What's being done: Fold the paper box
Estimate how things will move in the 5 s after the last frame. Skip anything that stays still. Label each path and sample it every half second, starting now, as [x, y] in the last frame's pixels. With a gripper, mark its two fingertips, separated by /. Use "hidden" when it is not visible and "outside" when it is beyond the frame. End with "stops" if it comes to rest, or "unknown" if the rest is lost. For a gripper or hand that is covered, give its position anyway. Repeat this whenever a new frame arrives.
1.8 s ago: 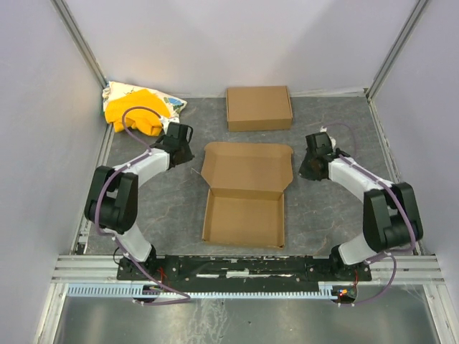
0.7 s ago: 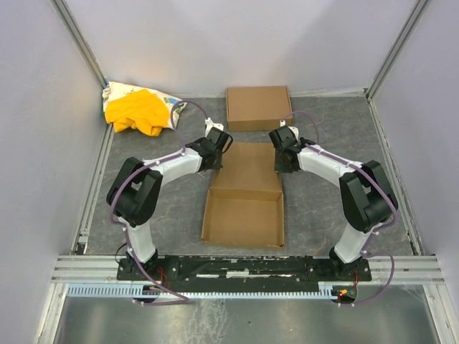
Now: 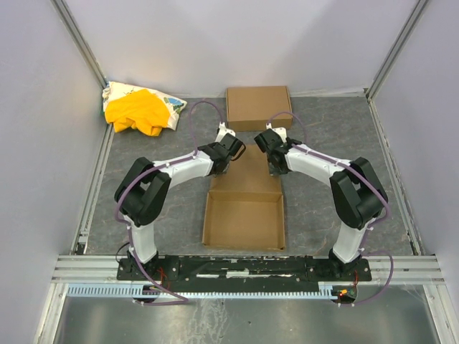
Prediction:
brown cardboard box with hinged lid: [245, 196] [246, 197] [247, 198] [250, 198] [252, 197] [254, 196] [259, 196] [258, 202] [256, 207] [254, 209] [256, 202]
robot's left gripper: [211, 166]/[214, 167] [199, 152]/[207, 153] [177, 148]/[186, 147] [181, 151]/[190, 150] [182, 151]/[190, 151] [182, 150]/[191, 149] [181, 134]/[193, 132] [205, 123]/[219, 127] [228, 136]/[236, 151] [236, 141]/[241, 154] [242, 155]/[242, 155]
robot's right gripper: [281, 171]/[281, 171] [299, 163]/[307, 164] [288, 161]/[300, 162] [282, 160]/[293, 161] [286, 164]/[288, 164] [288, 157]/[288, 157] [301, 163]/[301, 163] [301, 172]/[301, 172] [298, 176]/[298, 176] [296, 178]/[296, 178] [289, 184]/[300, 179]

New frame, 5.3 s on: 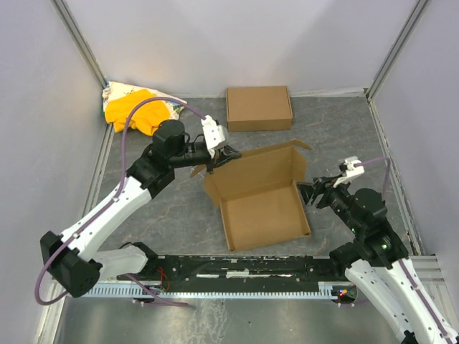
brown cardboard box with hinged lid: [259, 194] [254, 206] [255, 203] [253, 209] [253, 214] [256, 213] [257, 210] [257, 207] [258, 202] [259, 197] [260, 195]
robot's left gripper: [241, 155]/[241, 155] [245, 168]/[246, 168] [247, 163]/[247, 164] [247, 175]/[247, 175] [245, 189]/[245, 190] [250, 187]/[250, 187] [251, 180]/[251, 180] [252, 177]/[253, 177] [251, 169]/[251, 169] [251, 165]/[251, 165] [252, 163]/[252, 163]
robot's right gripper: [297, 181]/[313, 178] [325, 182]/[326, 182] [298, 183]/[300, 183] [291, 195]/[292, 195] [295, 200]/[295, 200] [285, 206]/[285, 206] [302, 200]/[302, 200] [285, 202]/[285, 202] [255, 204]/[259, 199] [235, 217]/[243, 205] [215, 219]/[224, 207]

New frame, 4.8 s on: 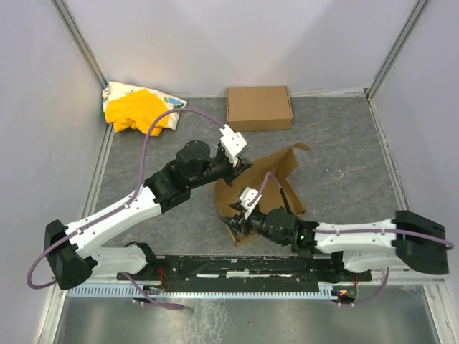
brown cardboard box with hinged lid: [260, 195] [260, 194] [261, 193] [261, 193] [259, 195] [256, 195] [253, 194] [252, 196] [252, 196] [251, 192] [249, 183]
robot's left gripper: [251, 163]/[251, 163] [252, 163]/[252, 163] [250, 161]/[250, 162] [250, 161]/[250, 161] [253, 167]/[253, 167] [253, 179]/[254, 179] [251, 194]/[256, 203] [229, 192]/[231, 193] [206, 209]/[207, 209] [207, 210]/[209, 210] [207, 169]/[211, 169]
robot's right gripper: [220, 218]/[229, 206] [207, 212]/[217, 202] [213, 200]/[221, 195] [221, 194]/[229, 190] [223, 201]/[233, 194] [262, 200]/[269, 194] [293, 183]/[306, 181] [291, 165]/[312, 163] [289, 172]/[304, 174] [284, 184]/[298, 186] [288, 181]/[303, 183]

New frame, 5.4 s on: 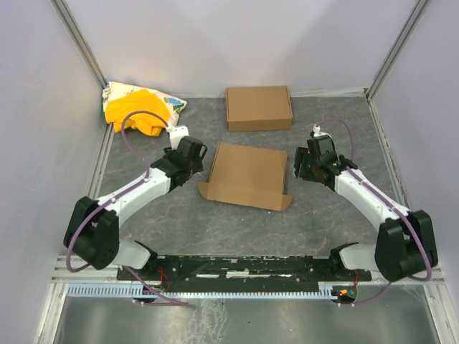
brown cardboard box with hinged lid: [247, 177] [247, 177] [248, 177] [249, 177] [249, 177] [250, 177] [252, 180] [255, 183] stops
robot's left gripper: [179, 167]/[196, 163] [191, 155]/[214, 158] [192, 169]/[215, 174] [201, 179]/[221, 188] [201, 184]/[221, 193] [204, 185]/[223, 196] [211, 185]/[228, 197] [211, 186]/[228, 198] [211, 183]/[228, 194] [204, 175]/[224, 187] [217, 159]/[236, 166]
robot's right gripper: [293, 172]/[311, 176] [281, 189]/[303, 191] [275, 197]/[297, 197] [272, 196]/[294, 195] [270, 198]/[291, 197] [271, 198]/[292, 197] [268, 202]/[289, 201] [269, 206]/[290, 205] [273, 209]/[295, 208] [278, 198]/[302, 198] [274, 193]/[297, 196]

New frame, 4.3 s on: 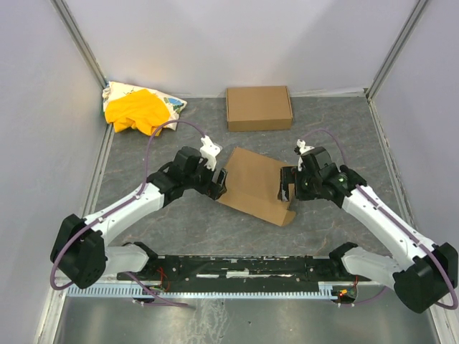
brown cardboard box with hinged lid: [256, 186] [254, 186] [254, 184] [254, 174] [252, 165] stops
robot's left gripper: [208, 179]/[226, 190] [204, 167]/[225, 177] [222, 165]/[240, 169] [222, 157]/[239, 159] [215, 148]/[233, 148] [196, 160]/[215, 160] [201, 165]/[219, 165] [209, 165]/[225, 166] [214, 170]/[230, 172] [217, 172]/[233, 174] [218, 175]/[233, 176]
robot's right gripper: [278, 196]/[302, 195] [276, 198]/[300, 199] [271, 190]/[292, 194] [267, 163]/[289, 167] [269, 150]/[290, 154] [279, 167]/[301, 171] [276, 183]/[297, 185] [273, 184]/[294, 185] [270, 185]/[290, 186] [268, 188]/[288, 188] [269, 190]/[289, 190]

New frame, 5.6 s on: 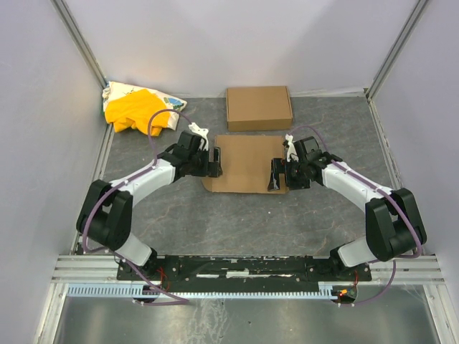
robot's left gripper: [201, 171]/[221, 173] [196, 177]/[217, 179] [208, 184]/[228, 188] [211, 186]/[229, 190] [212, 188]/[225, 191] [212, 189]/[223, 192] [213, 191]/[221, 192] [213, 189]/[221, 190] [213, 190]/[221, 191] stops

